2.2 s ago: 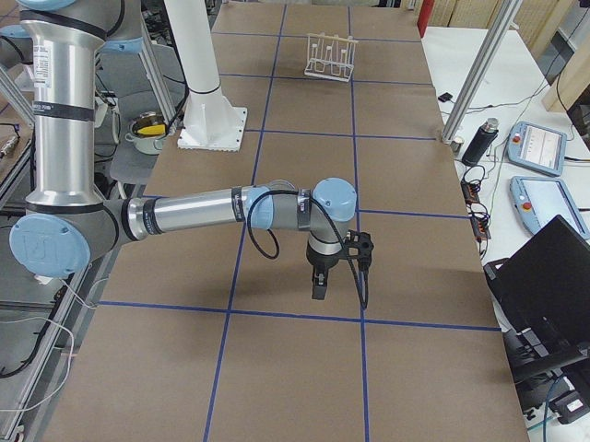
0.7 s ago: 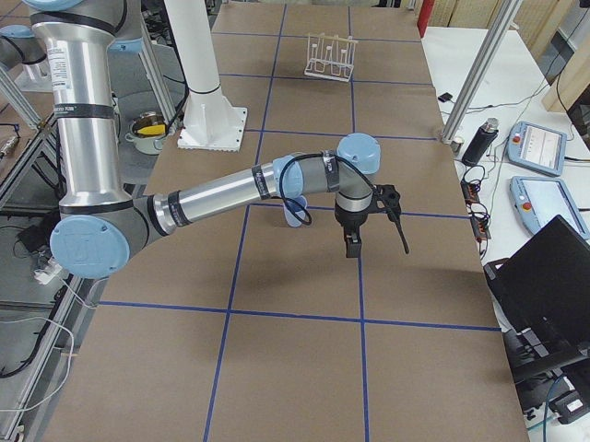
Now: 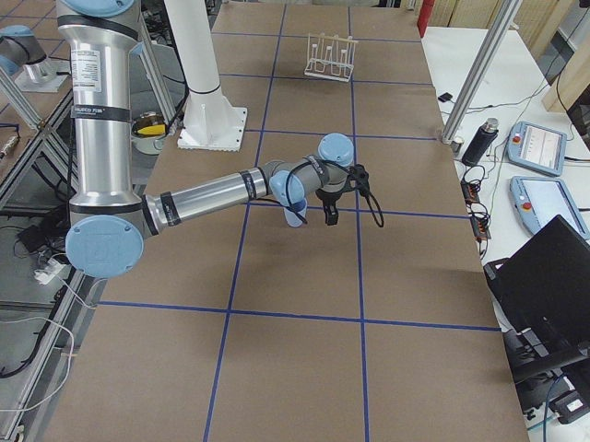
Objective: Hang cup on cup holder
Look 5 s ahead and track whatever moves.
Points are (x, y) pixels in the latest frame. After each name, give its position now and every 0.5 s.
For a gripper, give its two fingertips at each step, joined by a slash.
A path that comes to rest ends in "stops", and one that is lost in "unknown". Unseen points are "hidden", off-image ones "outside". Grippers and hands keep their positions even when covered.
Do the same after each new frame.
light blue cup: (295, 212) (295, 212) (295, 212) hidden hidden hidden hidden (310, 67) (304, 59) (295, 44) (285, 30)
robot's left gripper: outside outside outside outside outside outside (351, 6)/(350, 11) (348, 14)/(350, 9) (335, 20)/(341, 6) (315, 23)/(321, 5) (296, 30)/(303, 10)
robot's right gripper: (324, 195)/(330, 221) (304, 199)/(312, 223) (297, 201)/(305, 225) (295, 205)/(301, 223) (299, 209)/(300, 212) (317, 174)/(318, 175) (330, 124)/(331, 126) (317, 92)/(317, 94) (301, 67)/(301, 68) (287, 47)/(287, 48) (283, 42)/(283, 44)

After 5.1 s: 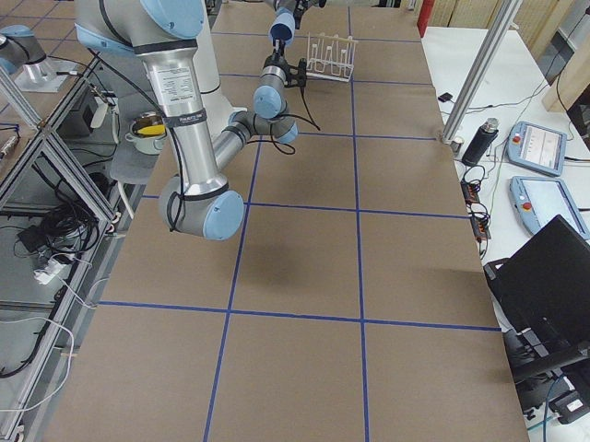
light blue cup: (283, 27) (282, 27) (282, 27) (282, 28) (282, 28) (282, 28) (284, 28) (286, 29) (289, 30) (300, 33) (320, 37)
robot's left gripper: (295, 30)/(302, 9) (287, 35)/(296, 14) (284, 36)/(293, 15) (283, 35)/(292, 13) (282, 33)/(291, 11) (281, 34)/(289, 14) (281, 34)/(288, 15) (279, 32)/(286, 16) (279, 31)/(285, 16) (297, 35)/(302, 20) (320, 41)/(323, 32)
robot's right gripper: (283, 42)/(283, 44) (282, 41)/(282, 42) (282, 42)/(282, 43) (282, 42)/(282, 43) (282, 42)/(282, 44) (283, 42)/(283, 43) (283, 42)/(283, 44) (287, 40)/(287, 47) (287, 43)/(288, 67) (313, 86)/(316, 111) (356, 142)/(366, 167)

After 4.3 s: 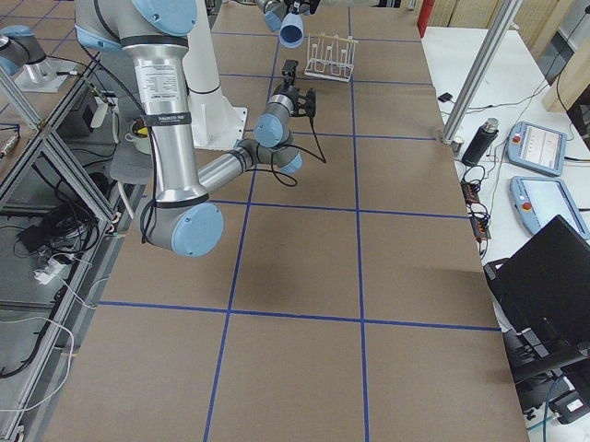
light blue cup: (291, 30) (311, 35) (331, 40) (342, 39) (344, 34) (345, 33) (346, 33) (345, 36) (344, 40) (344, 46) (343, 57)
robot's left gripper: (287, 32)/(292, 16) (310, 39)/(314, 28) (330, 40)/(333, 34) (341, 33)/(341, 34) (342, 24)/(340, 29) (345, 20)/(342, 28) (346, 24)/(342, 33) (345, 27)/(341, 36) (344, 30)/(340, 39) (344, 35)/(340, 45) (345, 35)/(340, 47)
robot's right gripper: (296, 62)/(298, 86) (338, 116)/(345, 142) (370, 168)/(382, 192) (378, 217)/(395, 237) (362, 225)/(374, 249) (351, 221)/(359, 246) stops

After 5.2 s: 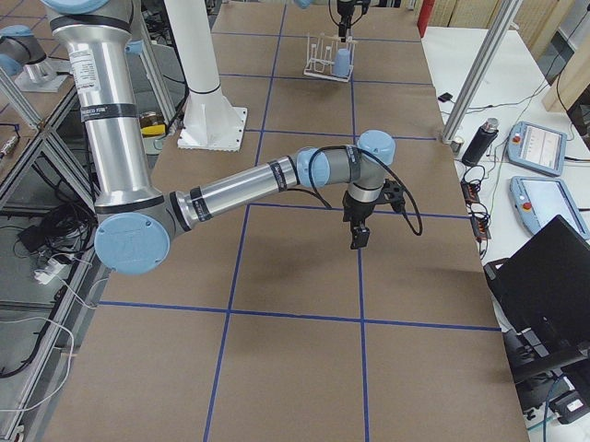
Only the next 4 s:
robot's left gripper: (347, 31)/(342, 44) (351, 7)/(348, 18) outside/(343, 2) outside/(338, 1) stops
robot's right gripper: (346, 222)/(354, 247) (340, 238)/(345, 265) (322, 258)/(325, 289) (312, 269)/(313, 302) stops

